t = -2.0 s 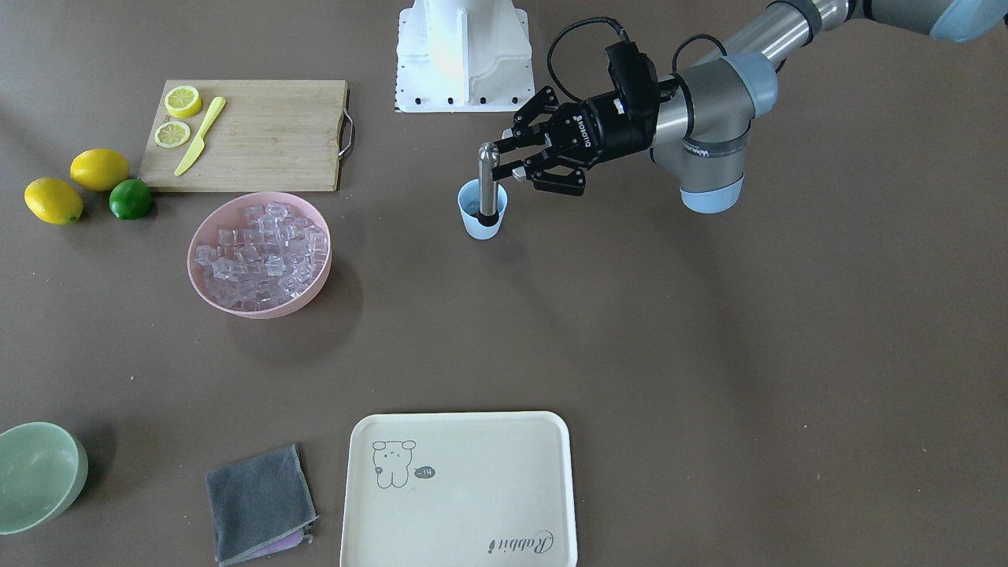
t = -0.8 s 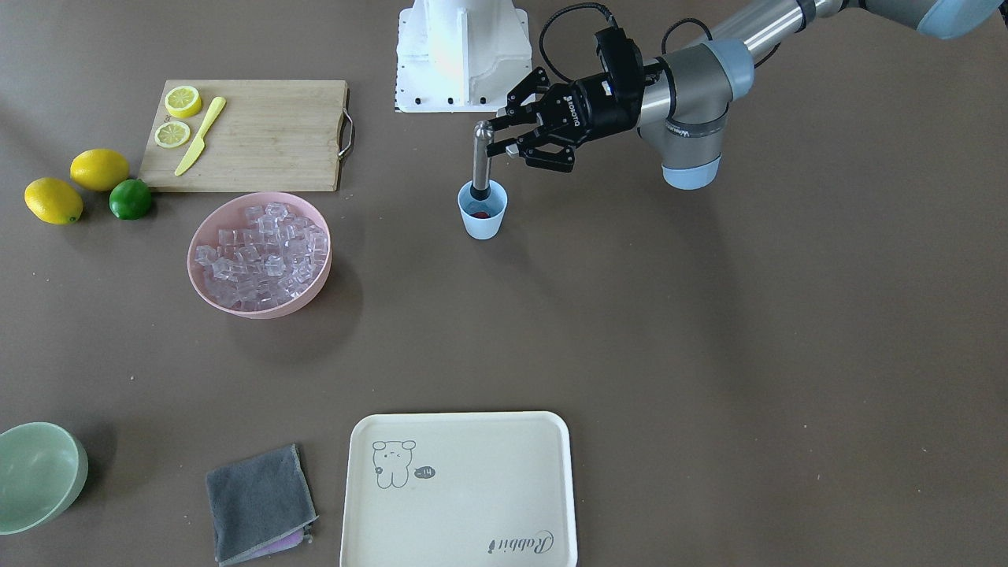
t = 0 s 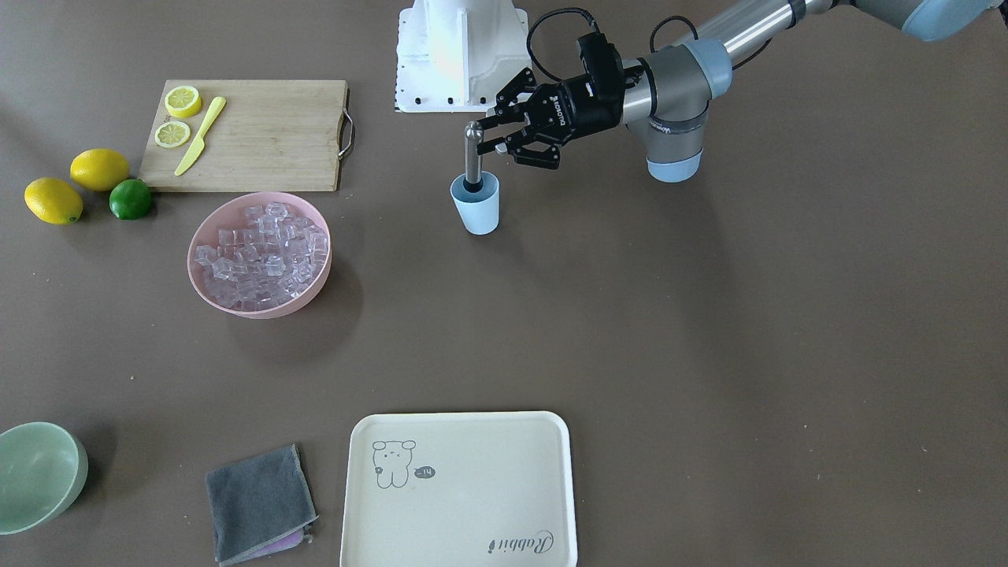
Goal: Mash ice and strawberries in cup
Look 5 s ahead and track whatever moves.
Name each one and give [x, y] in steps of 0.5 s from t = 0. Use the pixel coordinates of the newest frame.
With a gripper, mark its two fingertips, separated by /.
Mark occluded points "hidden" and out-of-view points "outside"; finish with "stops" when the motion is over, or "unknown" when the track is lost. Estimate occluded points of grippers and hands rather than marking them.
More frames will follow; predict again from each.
steel muddler with black tip: [473, 159] [470, 153] [473, 157] [477, 162] [481, 167] [482, 177] [485, 182] [490, 179] [494, 177] [522, 185] [615, 224]
robot's left gripper: [475, 149]/[470, 131] [472, 145]/[467, 127] [475, 144]/[469, 125] [481, 152]/[475, 134] [484, 158]/[478, 140] [487, 168]/[481, 150] [487, 176]/[481, 158] [484, 176]/[478, 158] [480, 178]/[472, 159] [513, 183]/[503, 162] [596, 243]/[581, 221]

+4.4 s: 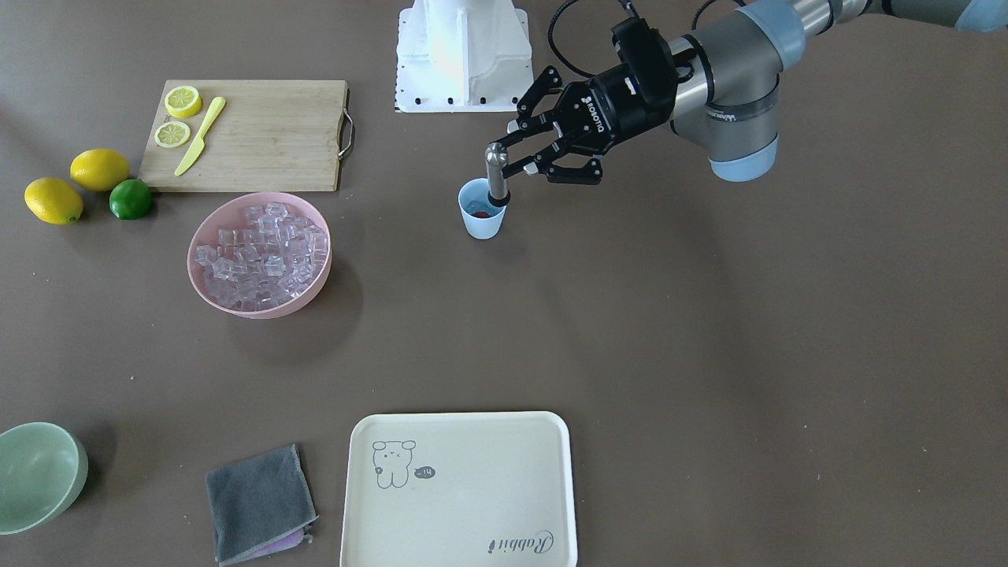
steel muddler with black tip: [498, 175] [591, 214] [684, 253] [778, 283] [874, 274] [971, 265] hidden hidden hidden hidden hidden
robot's left gripper: [499, 174]/[490, 154] [575, 228]/[561, 206] [659, 284]/[641, 264] [824, 331]/[804, 315] [998, 372]/[980, 361] outside outside outside outside outside outside

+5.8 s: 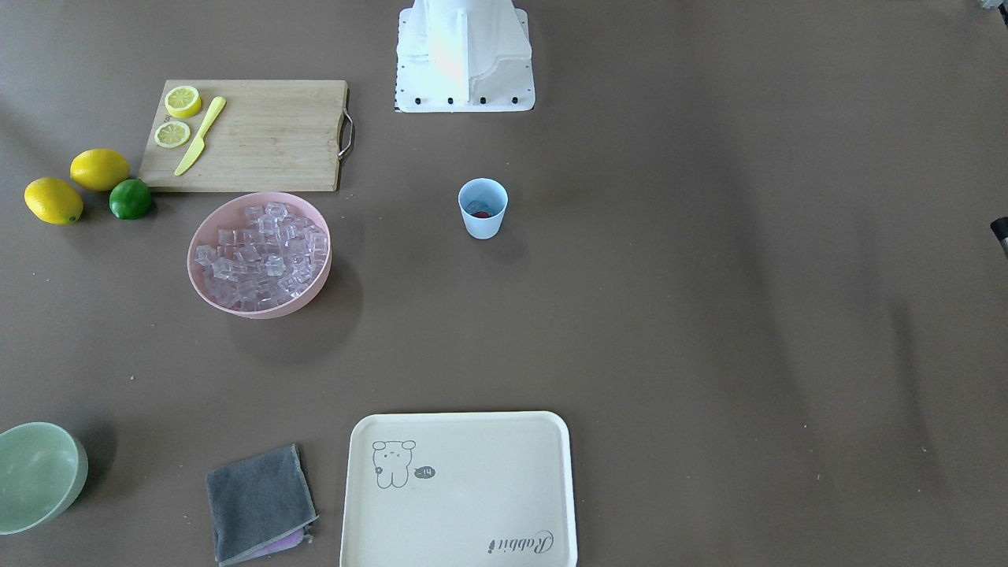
steel muddler with black tip: [1006, 249] [1006, 266] [1005, 271] [1002, 268] [999, 265] [997, 267] [995, 270] [993, 273] [987, 276] [978, 279] [978, 280]
robot's left gripper: outside outside outside outside outside/[1006, 298] outside/[999, 305] outside/[993, 308] outside/[1001, 313] outside/[1001, 313] outside/[996, 313] outside

